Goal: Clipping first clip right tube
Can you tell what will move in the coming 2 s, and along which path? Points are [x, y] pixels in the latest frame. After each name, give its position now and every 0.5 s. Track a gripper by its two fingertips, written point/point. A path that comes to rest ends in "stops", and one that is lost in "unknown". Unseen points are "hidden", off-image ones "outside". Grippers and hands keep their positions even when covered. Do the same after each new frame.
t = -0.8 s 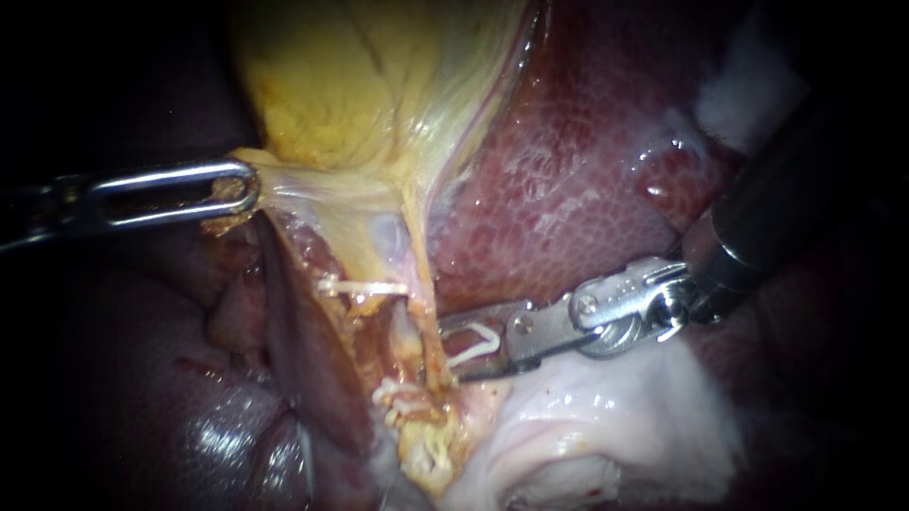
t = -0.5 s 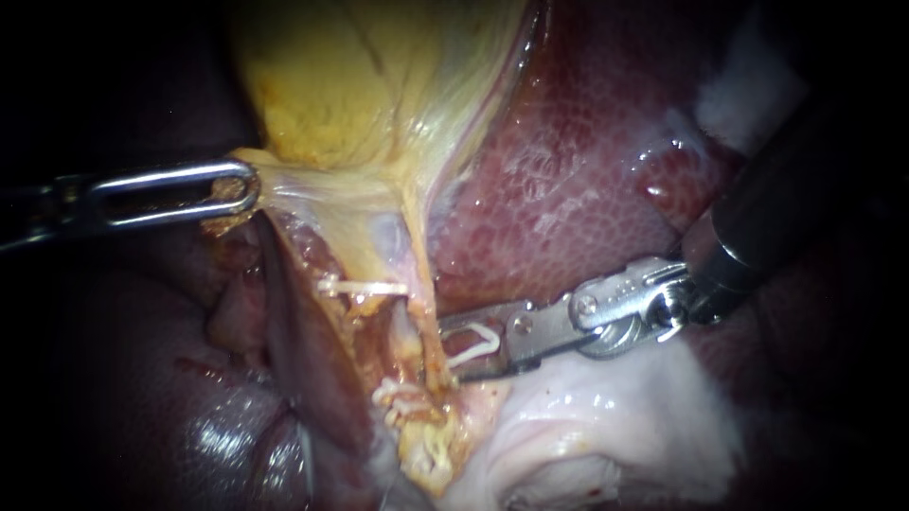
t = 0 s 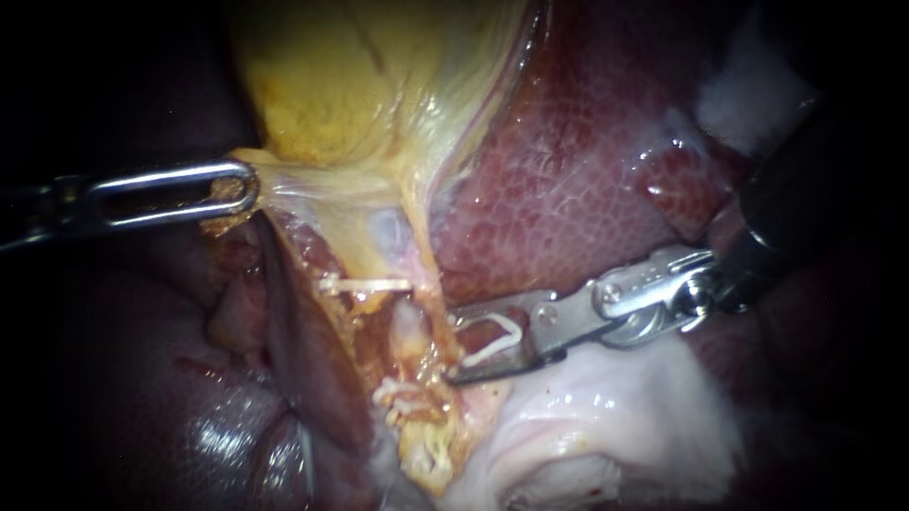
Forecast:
white surgical clip: [486, 339] [534, 305] [507, 341] [479, 376] [463, 397]
right gripper (clip applier): [446, 317]/[450, 375] [489, 284]/[493, 348] [464, 320]/[466, 383] [439, 357]/[439, 418] [425, 379]/[423, 439]

